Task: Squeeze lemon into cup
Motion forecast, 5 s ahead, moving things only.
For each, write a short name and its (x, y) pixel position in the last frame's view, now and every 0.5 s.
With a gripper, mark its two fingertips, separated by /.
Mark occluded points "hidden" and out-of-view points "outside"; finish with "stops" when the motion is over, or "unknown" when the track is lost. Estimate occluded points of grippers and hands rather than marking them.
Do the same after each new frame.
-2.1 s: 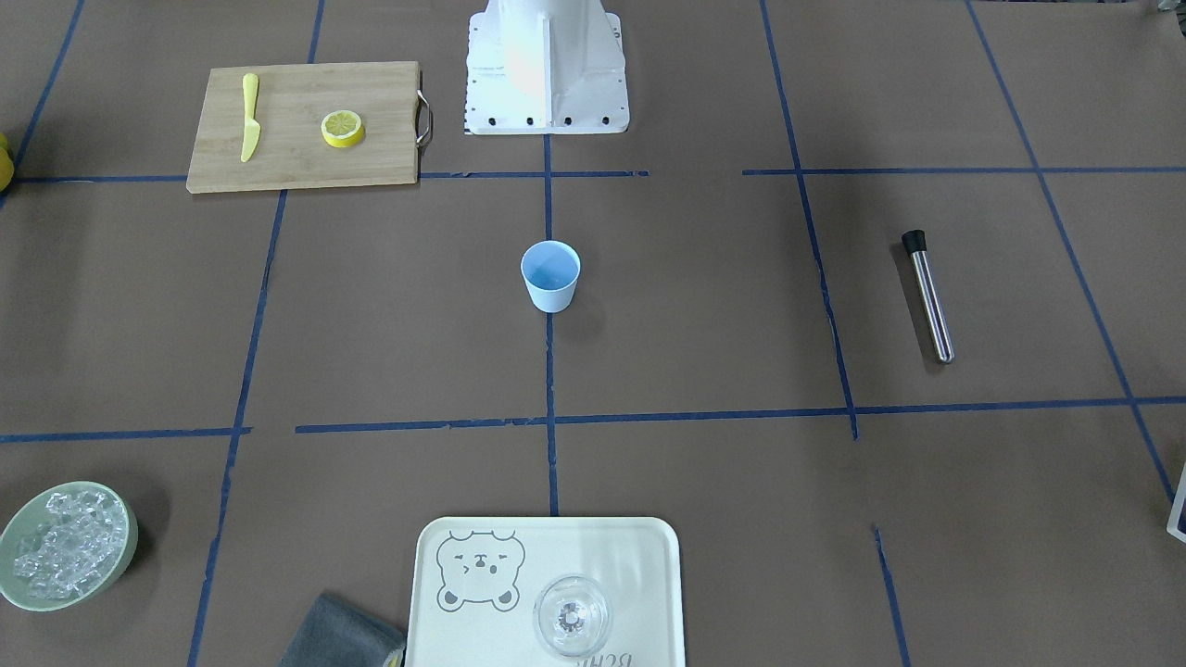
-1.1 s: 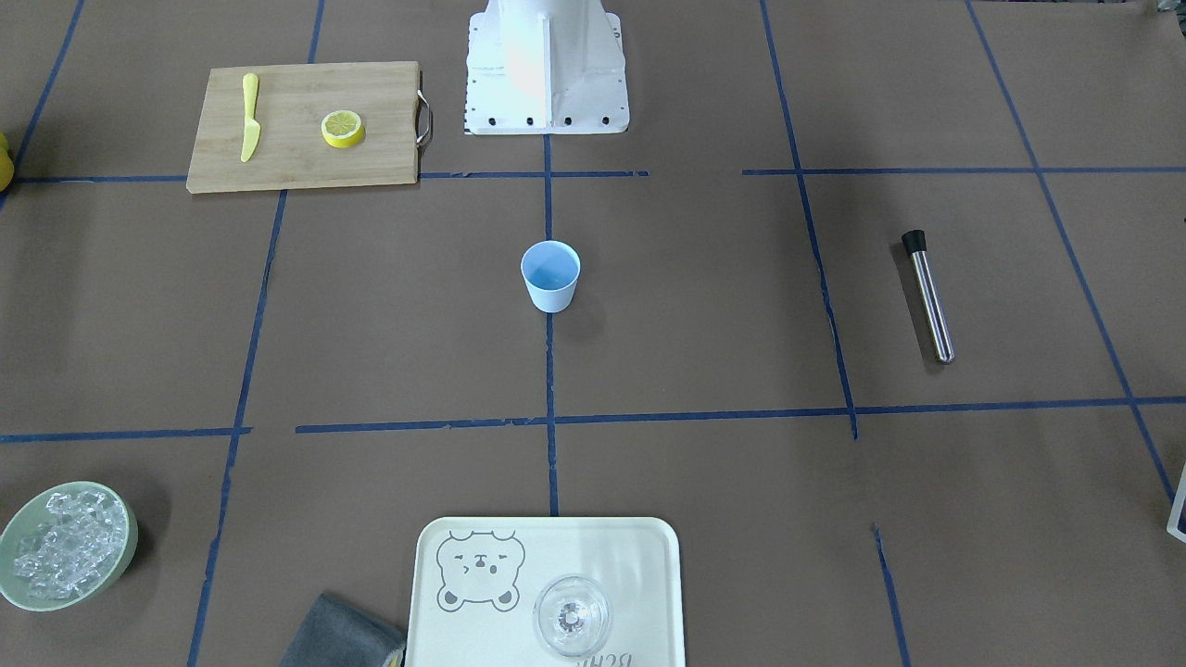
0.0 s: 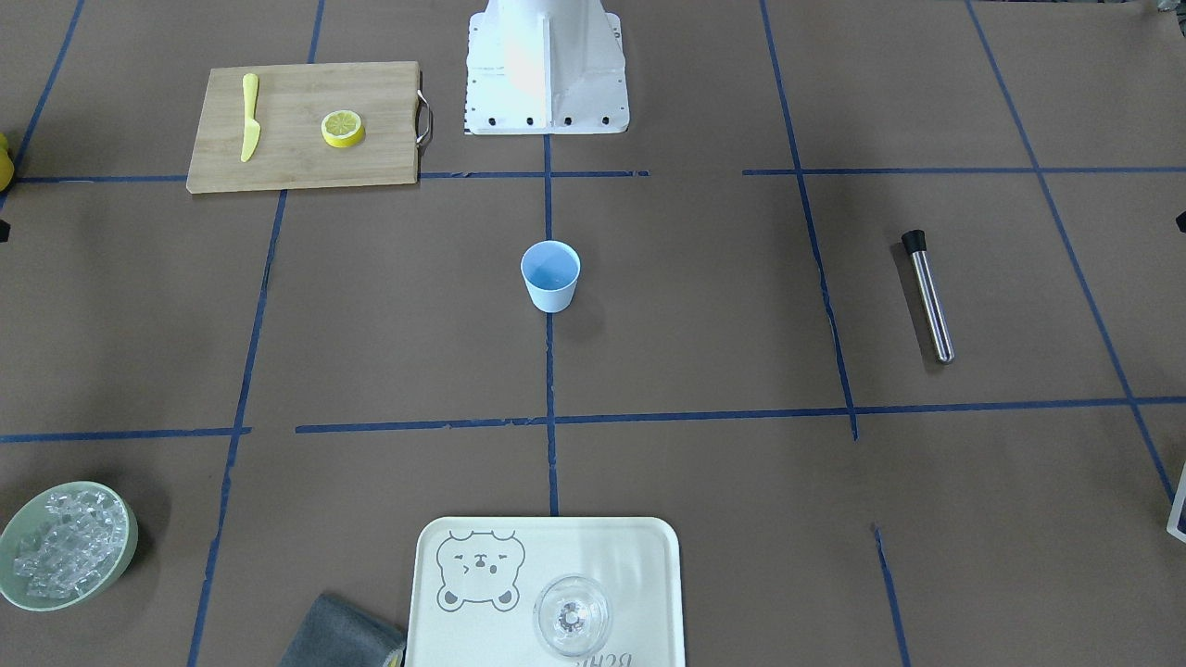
robot's right gripper: outside (191, 205)/(117, 214) (330, 175)/(265, 180) (376, 144)/(317, 146) (370, 135)/(311, 136) (360, 130)/(302, 131) (363, 126)/(306, 127) (362, 127)/(307, 128) (360, 128)/(311, 129) stops

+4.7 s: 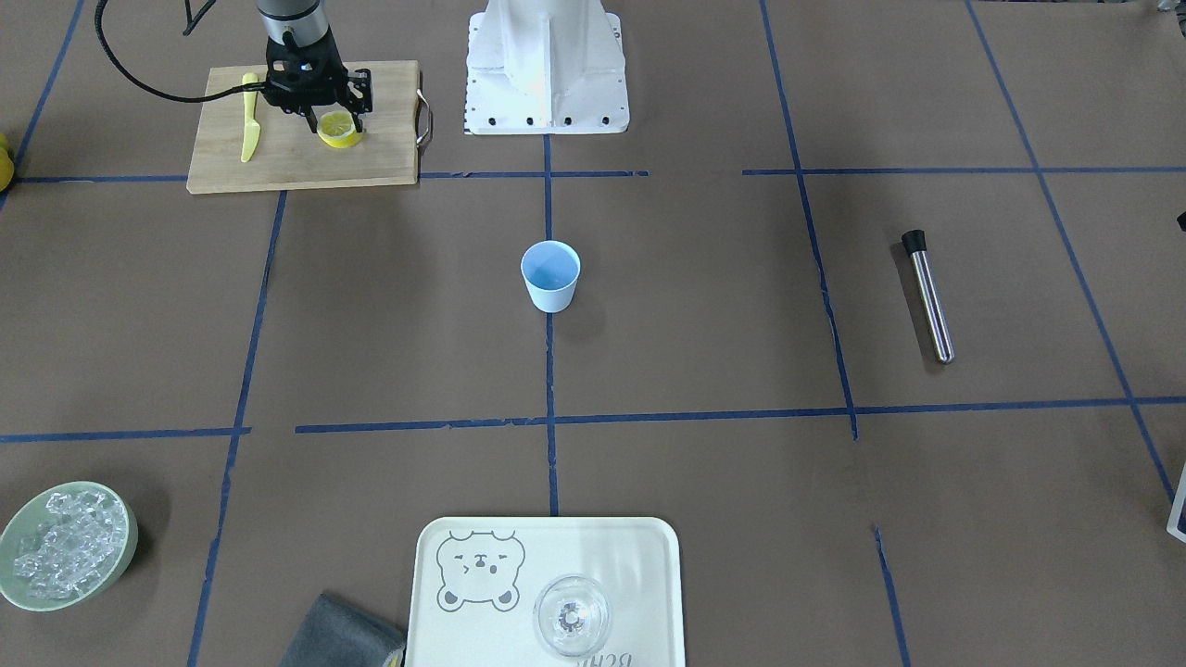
lemon slice: (337, 124) (338, 124) (339, 123) (345, 124) (368, 137) (392, 149) (431, 179) (483, 209) (518, 230) (541, 247) (550, 261)
robot's right gripper: (356, 130)/(317, 131) (357, 127)/(319, 128) (357, 122)/(325, 124) (356, 119)/(324, 121) (368, 128)/(334, 130) (408, 142)/(374, 146) (452, 176)/(415, 180) (505, 207)/(467, 209) (554, 233)/(516, 233) (570, 250)/(532, 249) (571, 256)/(526, 254)

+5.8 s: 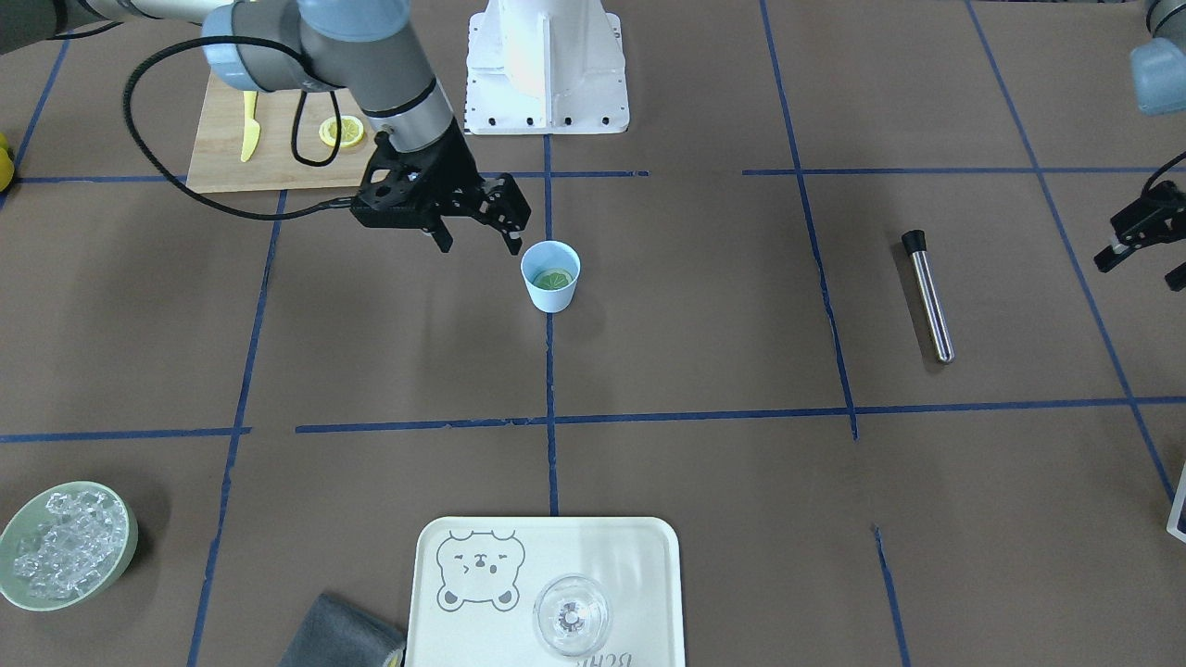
steel muddler with black tip: (928, 295) (928, 295) (928, 295) (929, 295) (929, 295) (930, 295) (910, 287) (827, 258) (737, 226) (659, 214) (602, 227)
robot's left gripper: (1173, 284)/(1106, 266) (1048, 342)/(983, 336) (1002, 349)/(947, 347) (965, 335)/(913, 331) (955, 327)/(917, 324) (950, 326)/(920, 324) (935, 324)/(916, 321) (876, 300)/(856, 294) (735, 258)/(714, 245) (633, 227)/(612, 208) (566, 239)/(546, 220)
robot's right gripper: (514, 252)/(451, 249) (338, 280)/(269, 283) (258, 287)/(186, 292) (253, 286)/(180, 292) (254, 285)/(182, 292) (258, 281)/(186, 288) (261, 277)/(189, 285) (259, 277)/(188, 285) (255, 276)/(183, 284) (244, 279)/(172, 286) (241, 279)/(168, 286)

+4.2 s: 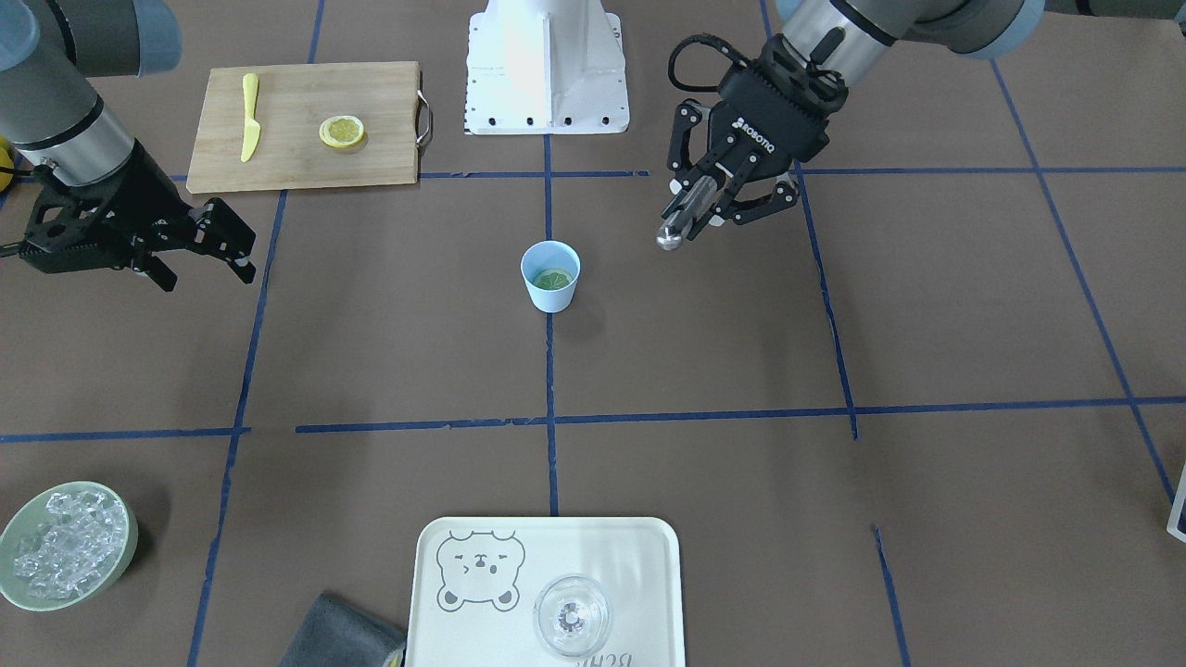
steel muddler with black tip: (688, 208) (631, 220) (574, 233) (533, 244) (538, 247) (540, 252) (545, 261) (549, 269) (551, 264) (560, 244) (568, 223)
robot's left gripper: (685, 238)/(664, 221) (592, 226)/(571, 206) (547, 246)/(525, 229) (534, 253)/(513, 238) (537, 251)/(517, 237) (535, 254)/(516, 240) (542, 268)/(524, 254) (548, 276)/(529, 263) (547, 274)/(528, 261) (527, 226)/(507, 210) (561, 210)/(536, 194)

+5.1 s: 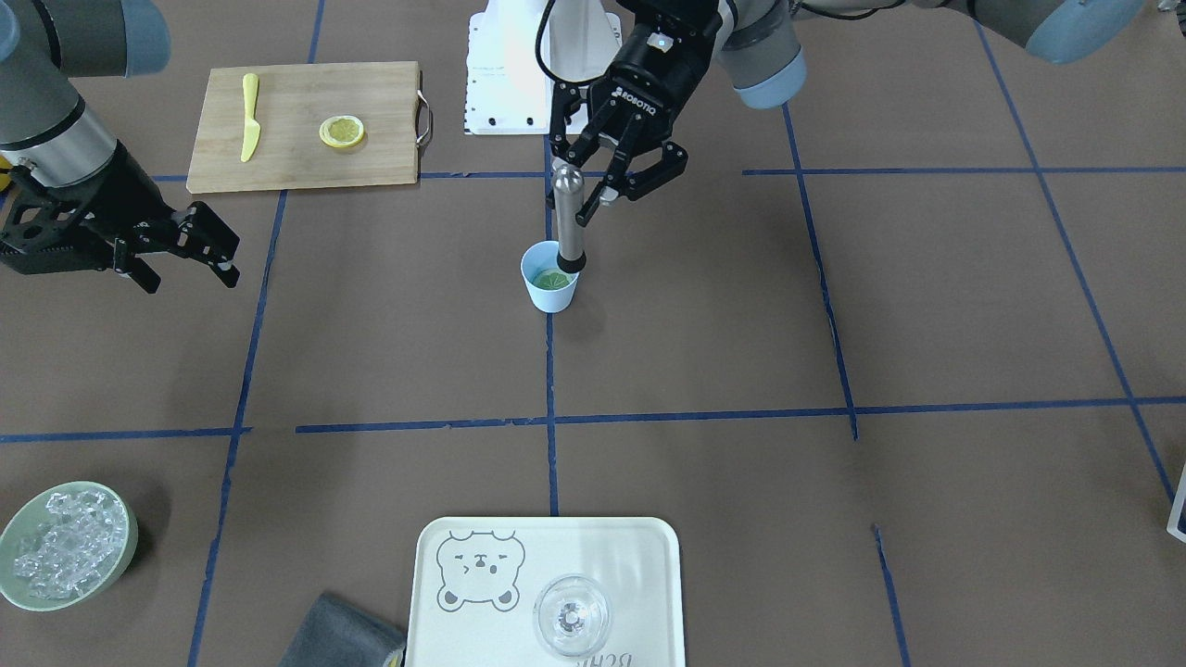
steel muddler with black tip: (569, 221) (709, 278) (816, 310) (866, 297) (916, 283) (915, 281) (908, 280) stops
robot's left gripper: (573, 224)/(548, 209) (732, 341)/(706, 332) (901, 330)/(878, 325) (957, 305)/(935, 307) (938, 311)/(918, 312) (921, 311)/(901, 312) (918, 310)/(899, 311) (919, 310)/(898, 311) (944, 309)/(886, 309) (1125, 324)/(1043, 315) outside
robot's right gripper: (233, 281)/(160, 287) (222, 285)/(150, 288) (212, 292)/(140, 293) (196, 293)/(123, 293) (195, 291)/(123, 292) (196, 291)/(124, 291) (197, 290)/(124, 291) (198, 289)/(125, 290) (189, 286)/(116, 288) (58, 286)/outside outside

